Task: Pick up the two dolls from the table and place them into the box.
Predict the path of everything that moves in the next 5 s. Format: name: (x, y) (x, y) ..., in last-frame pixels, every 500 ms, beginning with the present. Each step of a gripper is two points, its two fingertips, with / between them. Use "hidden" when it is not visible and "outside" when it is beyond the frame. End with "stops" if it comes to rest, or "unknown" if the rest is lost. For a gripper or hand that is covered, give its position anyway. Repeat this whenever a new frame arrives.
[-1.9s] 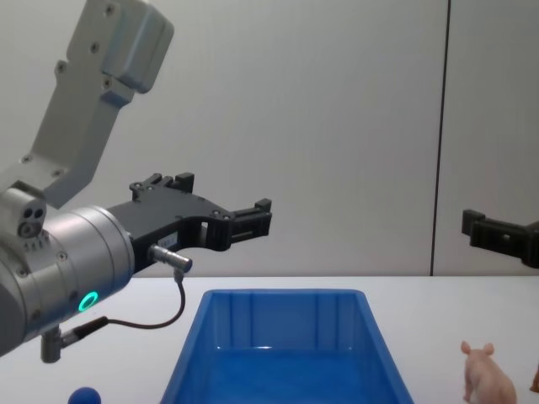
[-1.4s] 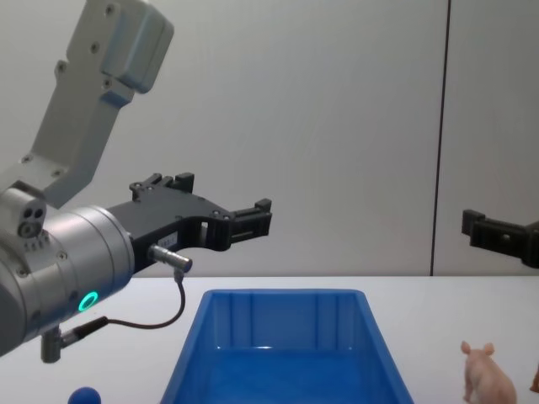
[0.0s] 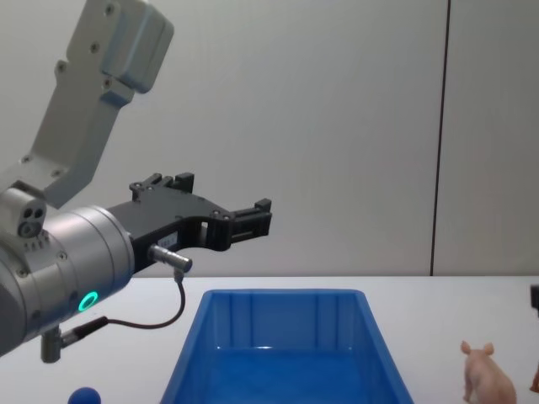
brown toy lion: (536, 380) (536, 380) (536, 380) (536, 372) (528, 311) (466, 255) (418, 290) (377, 348) (343, 394) stops
right gripper: (535, 300)/(537, 286) outside outside outside (518, 301)/(537, 290) (455, 257)/(484, 247) (403, 249)/(445, 237) (357, 253)/(413, 238) (331, 261)/(399, 244) (384, 285)/(457, 266) (437, 309)/(516, 289)

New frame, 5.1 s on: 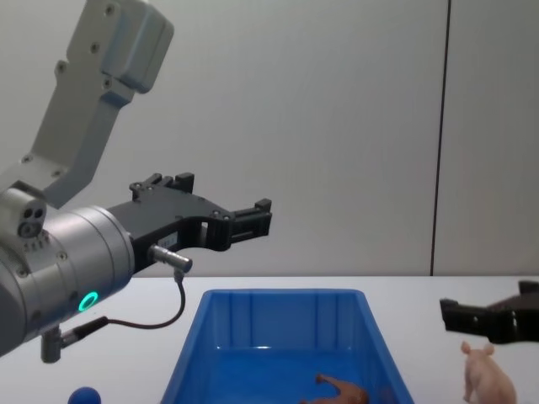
pink toy pig: (488, 380) (488, 380) (488, 380) (483, 378) (491, 352) (446, 293) (371, 277) (292, 359) (249, 382) stops
right gripper: (447, 314)/(527, 294) (453, 360)/(532, 338) (456, 396)/(527, 377) (473, 401)/(512, 390) (480, 376)/(520, 364) (437, 316)/(474, 306) (365, 276)/(405, 265) (311, 257)/(366, 243) (334, 254)/(405, 239) (397, 255)/(472, 243) (429, 257)/(507, 244)

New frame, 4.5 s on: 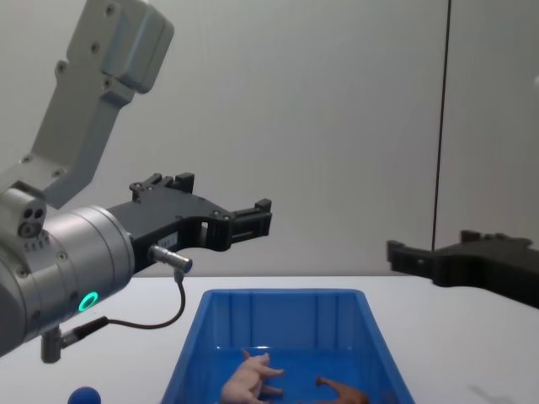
blue toy duck: (84, 400) (84, 400) (84, 400) (84, 400) (84, 400) (84, 400) hidden (76, 398) (85, 379) (119, 312) (184, 327)
left gripper: (186, 183)/(264, 215) (181, 187)/(260, 219) (148, 203)/(228, 234) (106, 246)/(187, 274) (73, 298)/(154, 324) (59, 343)/(135, 366) (59, 376)/(120, 396) (63, 392)/(96, 401) (71, 365)/(97, 372) (103, 287)/(131, 293) (164, 240)/(206, 252)
right gripper: (394, 255)/(469, 242) (428, 257)/(506, 244) (439, 257)/(518, 245) (441, 257)/(522, 245) stops

